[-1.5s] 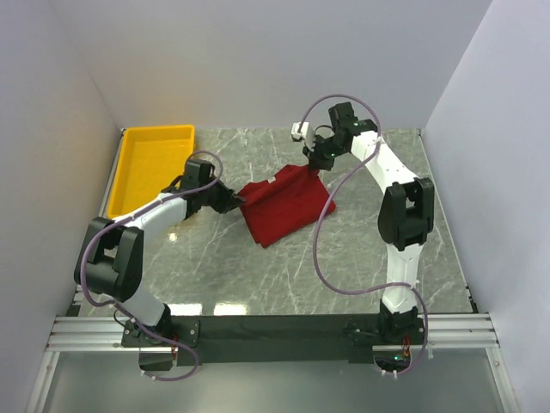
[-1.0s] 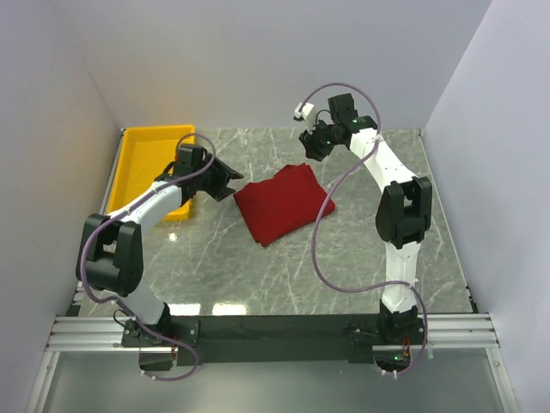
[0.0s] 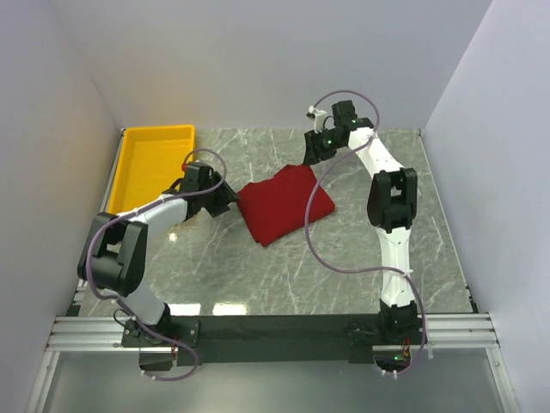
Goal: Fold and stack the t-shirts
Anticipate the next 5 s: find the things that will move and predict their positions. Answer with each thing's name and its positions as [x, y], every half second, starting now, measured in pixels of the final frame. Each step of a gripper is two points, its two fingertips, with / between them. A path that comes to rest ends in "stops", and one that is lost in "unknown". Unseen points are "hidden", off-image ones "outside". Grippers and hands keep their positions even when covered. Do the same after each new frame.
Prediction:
red folded t-shirt: [284, 204] [284, 204] [284, 204] [284, 201] [284, 195] stops
robot's left gripper: [230, 208]/[241, 198] [236, 200]/[243, 193] [243, 192]/[244, 191] [241, 191]/[241, 191] [240, 184]/[240, 184] [237, 180]/[237, 180] [233, 175]/[238, 169] [240, 171]/[247, 165] [271, 200]/[278, 195] [269, 214]/[275, 208] [260, 206]/[271, 200]
robot's right gripper: [303, 164]/[311, 161] [302, 169]/[310, 168] [303, 166]/[303, 166] [303, 158]/[303, 158] [306, 155]/[306, 155] [311, 153]/[311, 153] [310, 151]/[320, 153] [315, 168]/[319, 166] [313, 190]/[314, 190] [321, 205]/[322, 205] [324, 201]/[327, 202]

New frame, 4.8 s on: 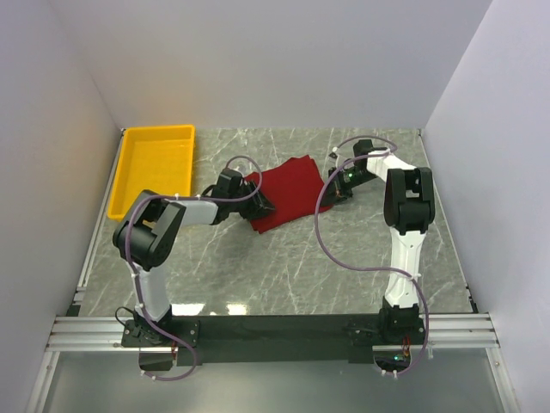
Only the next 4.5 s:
red folded t-shirt: [284, 194] [284, 193] [284, 193] [284, 193] [314, 187] [345, 180] [369, 175] [382, 173] stops
robot's left gripper: [268, 213]/[275, 207] [224, 177]/[246, 166] [192, 224]/[210, 208] [191, 228]/[208, 212] [190, 230]/[207, 214] [192, 231]/[209, 215] [197, 229]/[215, 213] [201, 228]/[219, 214] [202, 225]/[221, 211] [188, 205]/[214, 192]
robot's right gripper: [321, 205]/[322, 205] [328, 186]/[343, 185] [312, 185]/[331, 185] [309, 195]/[322, 195] [318, 196]/[318, 196] [363, 187]/[363, 187] [406, 176]/[406, 176] [409, 174]/[421, 176] [414, 173]/[429, 172] [407, 190]/[426, 187]

